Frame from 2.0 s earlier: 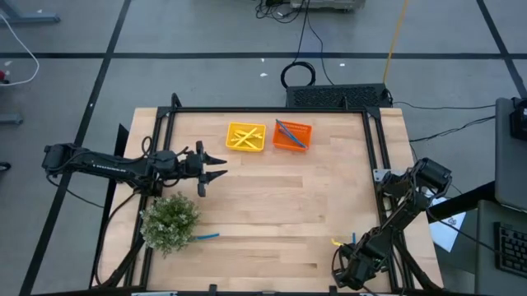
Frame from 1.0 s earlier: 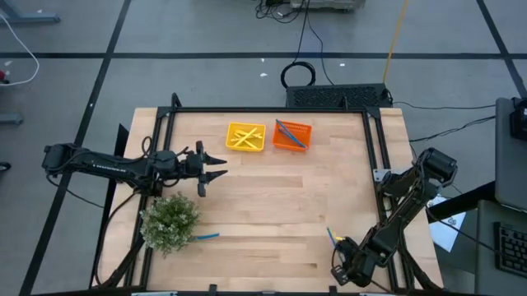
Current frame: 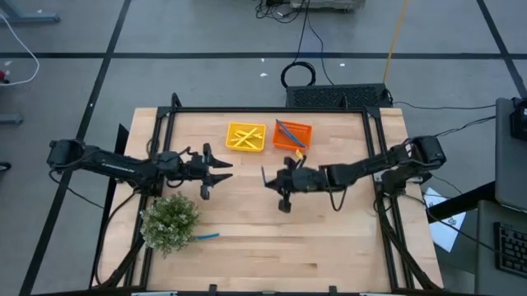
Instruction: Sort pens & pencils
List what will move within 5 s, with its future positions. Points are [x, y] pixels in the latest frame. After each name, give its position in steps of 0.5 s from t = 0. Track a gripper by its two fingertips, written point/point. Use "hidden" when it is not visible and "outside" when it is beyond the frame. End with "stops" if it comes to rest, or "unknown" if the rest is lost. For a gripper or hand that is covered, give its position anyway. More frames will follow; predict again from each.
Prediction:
blue pen: [263, 177] [270, 176] [273, 175] [277, 144] [287, 119] [290, 121] [287, 128] [289, 133] stops
robot's left gripper: [233, 166]/[232, 174] [247, 169]/[246, 178] [252, 172]/[252, 181] [250, 172]/[250, 180] [248, 169]/[248, 178] [247, 169]/[247, 178] [247, 169]/[247, 178] [247, 170]/[246, 179] [233, 162]/[234, 171] [231, 164]/[231, 173] [238, 172]/[238, 180]
robot's right gripper: [266, 187]/[266, 187] [272, 186]/[272, 186] [272, 187]/[272, 187] [279, 158]/[279, 158] [301, 135]/[301, 135] [304, 142]/[304, 142] [304, 142]/[305, 141] [304, 141]/[307, 137] [294, 150]/[296, 144] [302, 161]/[303, 154] [302, 161]/[303, 154]

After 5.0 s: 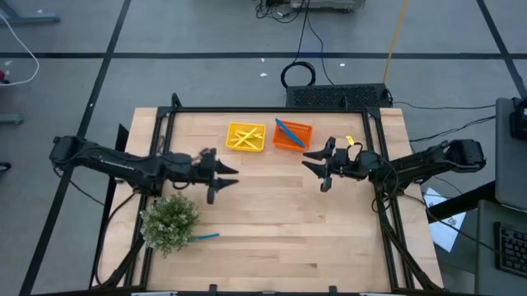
blue pen: [198, 238] [198, 238] [198, 238] [198, 238] [198, 238] [198, 238] [200, 235] [208, 242] [212, 246] stops
robot's left gripper: [238, 172]/[238, 180] [238, 216]/[239, 225] [221, 239]/[222, 248] [219, 232]/[221, 240] [215, 229]/[217, 238] [219, 231]/[219, 232] [224, 229]/[224, 229] [244, 225]/[244, 225] [213, 248]/[213, 249] [201, 250]/[200, 259] [197, 244]/[197, 253]

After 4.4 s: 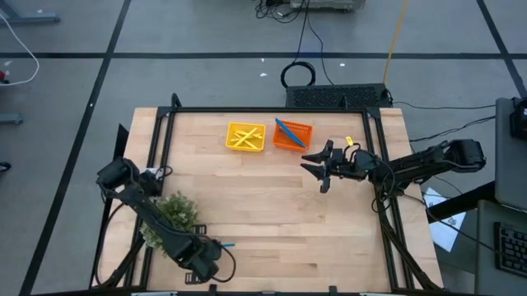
blue pen: [212, 246] [213, 246] [214, 245] [220, 241] [238, 232] [252, 225] [252, 225] [252, 225] [251, 222] [253, 217] [255, 209]
robot's left gripper: [202, 254]/[202, 261] [196, 244]/[196, 253] [202, 242]/[201, 251] [209, 239]/[209, 243] [238, 228]/[238, 228] [243, 218]/[243, 218] [227, 228]/[227, 235] [229, 222]/[229, 232] [230, 225]/[230, 226] [230, 224]/[230, 224] [233, 215]/[233, 215]

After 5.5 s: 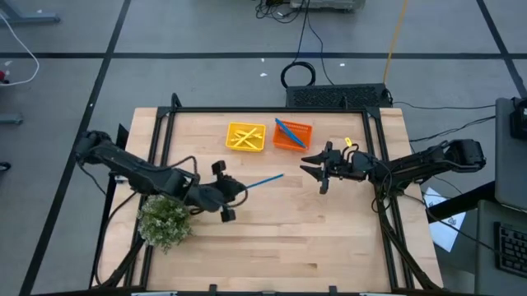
blue pen: [262, 182] [258, 170] [257, 166] [258, 166] [259, 167] [260, 169] [264, 169] [291, 168] [303, 168] [298, 147] [291, 127]
robot's left gripper: [245, 187]/[245, 187] [255, 180]/[255, 180] [251, 179]/[251, 179] [253, 179]/[253, 179] [253, 181]/[253, 181] [252, 182]/[252, 182] [251, 180]/[251, 183] [232, 170]/[232, 179] [227, 171]/[228, 179] stops
robot's right gripper: [300, 165]/[301, 159] [300, 167]/[301, 161] [300, 172]/[300, 166] [280, 178]/[281, 168] [253, 179]/[256, 164] [254, 173]/[255, 165] [256, 168]/[256, 168] [285, 167]/[285, 166] [300, 167]/[300, 166] [296, 149]/[296, 149] [289, 125]/[289, 125]

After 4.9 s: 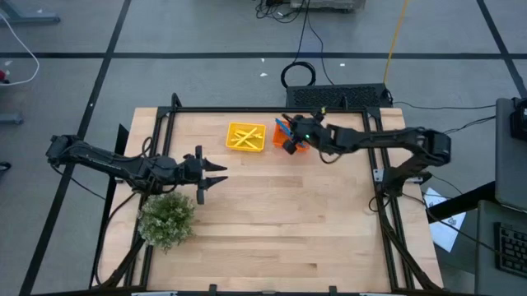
robot's left gripper: [227, 169]/[228, 177] [227, 169]/[228, 177] [227, 169]/[228, 177] [226, 164]/[228, 172] [218, 141]/[218, 141] [211, 159]/[211, 159] [209, 172]/[209, 172] [208, 175]/[208, 176] stops
robot's right gripper: [290, 125]/[291, 125] [294, 128]/[294, 127] [291, 133]/[296, 129] [297, 147]/[300, 142] [306, 155]/[306, 155] [306, 156]/[306, 156] [306, 156]/[306, 156] [311, 165]/[311, 165] [326, 167]/[326, 167] [327, 175]/[327, 175] [327, 175]/[327, 175]

